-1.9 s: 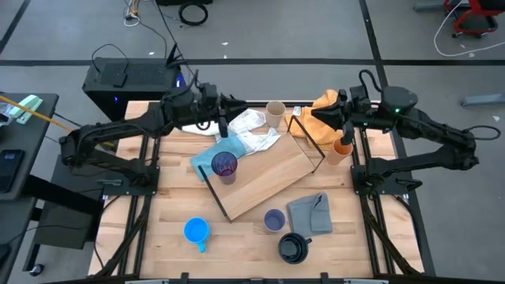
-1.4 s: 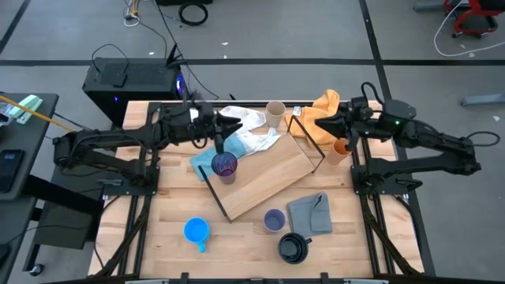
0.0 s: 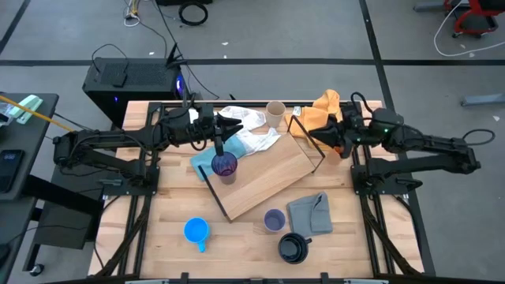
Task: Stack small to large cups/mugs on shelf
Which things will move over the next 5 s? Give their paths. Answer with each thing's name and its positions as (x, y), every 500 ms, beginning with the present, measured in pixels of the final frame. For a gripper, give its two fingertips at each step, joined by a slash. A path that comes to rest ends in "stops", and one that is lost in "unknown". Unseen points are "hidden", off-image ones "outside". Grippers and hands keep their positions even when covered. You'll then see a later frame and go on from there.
robot's left gripper: (242, 121)/(244, 126) (242, 121)/(244, 126) (242, 121)/(243, 126) (238, 122)/(239, 127) (237, 122)/(238, 127) (238, 126)/(239, 131) (238, 125)/(239, 131) (238, 125)/(239, 130) (230, 122)/(231, 127) stops
robot's right gripper: (308, 134)/(308, 133) (284, 169)/(284, 167) (279, 201)/(278, 198) (273, 209)/(271, 202) (278, 192)/(277, 185) (279, 188)/(278, 182) (277, 203)/(276, 196) (277, 214)/(276, 206) (273, 216)/(272, 209) stops

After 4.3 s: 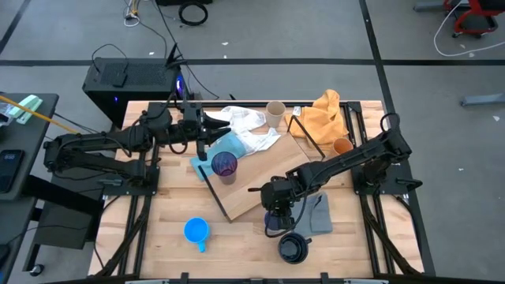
small lavender cup: (274, 221) (274, 221) (273, 221) (271, 215) (267, 185) (265, 164) (262, 148) (259, 148) (257, 155) stops
robot's left gripper: (230, 123)/(231, 129) (230, 123)/(231, 129) (230, 123)/(231, 129) (230, 123)/(231, 129) (230, 124)/(231, 129) (230, 124)/(231, 129) (230, 124)/(231, 129) (223, 121)/(224, 127) stops
robot's right gripper: (272, 217)/(271, 210) (273, 217)/(272, 210) (271, 213)/(271, 212) (268, 207)/(268, 207) (271, 176)/(271, 176) (268, 140)/(268, 140) (261, 130)/(261, 130) (261, 136)/(261, 136) (257, 144)/(257, 144) stops

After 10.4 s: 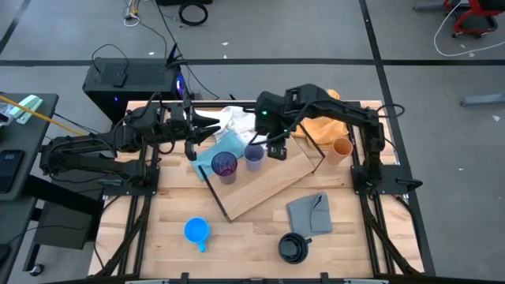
black mug: (294, 248) (294, 248) (294, 248) (294, 248) (294, 248) (294, 248) (294, 248) (293, 249) (292, 241) (290, 217) (288, 175)
robot's right gripper: (268, 148)/(268, 142) (291, 147)/(292, 141) (292, 192)/(293, 185) (300, 236)/(301, 230) (302, 242)/(303, 236) (296, 238)/(297, 233) (293, 240)/(294, 234) (293, 242)/(294, 237) (292, 234)/(292, 233) (290, 205)/(290, 204) (289, 165)/(289, 164)

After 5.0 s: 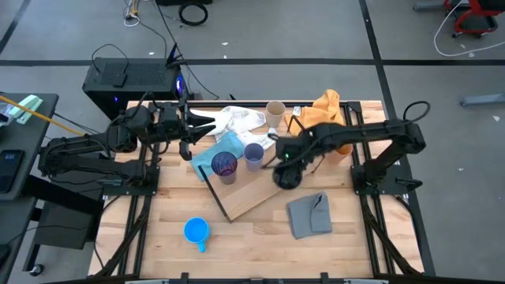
black mug: (288, 175) (287, 159) (286, 156) (286, 152) (282, 152) (280, 151) stops
robot's right gripper: (289, 165)/(289, 164) (289, 149)/(289, 148) (287, 146)/(288, 145) (287, 140)/(288, 140) (283, 146)/(283, 145) (282, 142)/(282, 141) (281, 139)/(281, 139) (280, 140)/(281, 137) (279, 141)/(282, 136) (279, 135)/(281, 131) (275, 131)/(278, 126)

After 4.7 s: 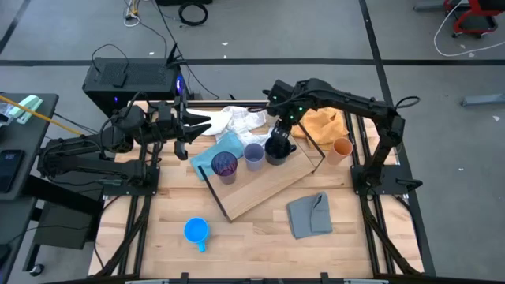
robot's left gripper: (211, 118)/(211, 124) (211, 118)/(212, 124) (211, 118)/(212, 124) (211, 118)/(212, 124) (212, 167)/(210, 171) (196, 188)/(195, 192) (188, 213)/(189, 217) (183, 227)/(188, 232) (173, 229)/(179, 235) (180, 229)/(183, 237) (175, 233)/(178, 242)
robot's right gripper: (277, 131)/(280, 127) (280, 141)/(282, 135) (293, 143)/(296, 137) (292, 138)/(296, 133) (298, 138)/(301, 132) (302, 133)/(305, 127) (308, 138)/(311, 131) (311, 144)/(312, 137) stops

